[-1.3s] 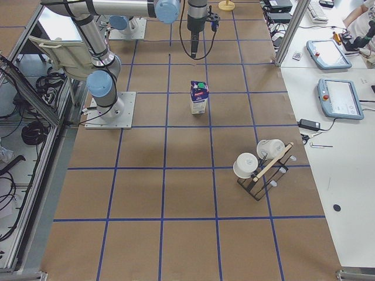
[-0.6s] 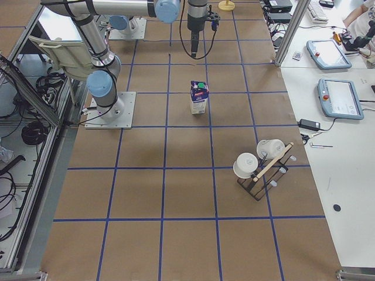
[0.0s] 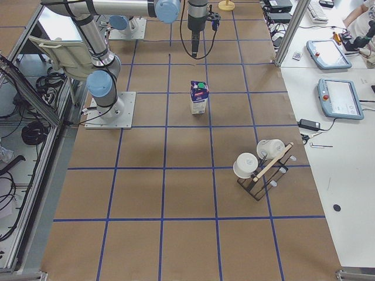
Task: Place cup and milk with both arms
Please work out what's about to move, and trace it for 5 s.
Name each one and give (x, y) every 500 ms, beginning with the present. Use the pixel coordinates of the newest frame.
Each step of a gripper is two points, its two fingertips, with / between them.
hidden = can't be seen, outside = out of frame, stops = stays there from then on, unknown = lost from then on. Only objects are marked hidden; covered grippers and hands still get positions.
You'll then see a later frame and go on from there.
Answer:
white cup: hidden hidden hidden hidden hidden hidden hidden hidden (193, 15) (199, 18) (205, 25)
robot's left gripper: outside outside outside outside outside (196, 5)/(198, 12) (192, 10)/(193, 17) (192, 12)/(193, 19) (193, 17)/(193, 17) (197, 16)/(197, 17) (205, 25)/(205, 25)
robot's right gripper: (195, 46)/(194, 57) (195, 46)/(194, 58) (195, 48)/(194, 59) (195, 50)/(195, 61) (197, 58)/(197, 70) (199, 68)/(199, 80) (203, 74)/(205, 86) (205, 78)/(207, 90) (204, 79)/(205, 91) (201, 80)/(203, 92) (199, 82)/(200, 93)

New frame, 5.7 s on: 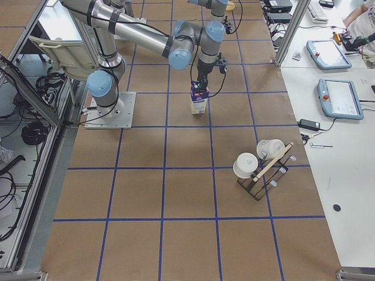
blue and white milk carton: (199, 97) (200, 97) (201, 97) (204, 89) (209, 78) (212, 68) (212, 65) (213, 61) stops
robot's left gripper: (209, 48)/(209, 49) (206, 55)/(206, 55) (205, 54)/(206, 58) (207, 38)/(209, 47) (206, 10)/(208, 18) outside/(197, 4) outside stops
robot's right gripper: (199, 81)/(200, 92) (199, 83)/(200, 93) (200, 86)/(201, 91) (205, 81)/(205, 86) (208, 70)/(208, 75) (212, 54)/(212, 58) (213, 48)/(213, 52) (213, 48)/(212, 52) (214, 46)/(213, 53) (217, 41)/(216, 53) (216, 41)/(213, 53)

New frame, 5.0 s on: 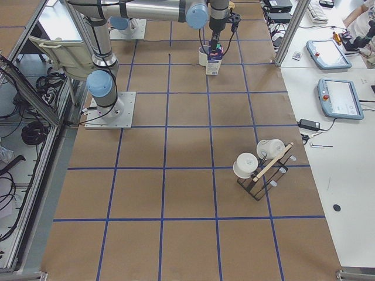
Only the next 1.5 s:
robot's right gripper: (216, 41)/(213, 53) (207, 44)/(206, 54) stops

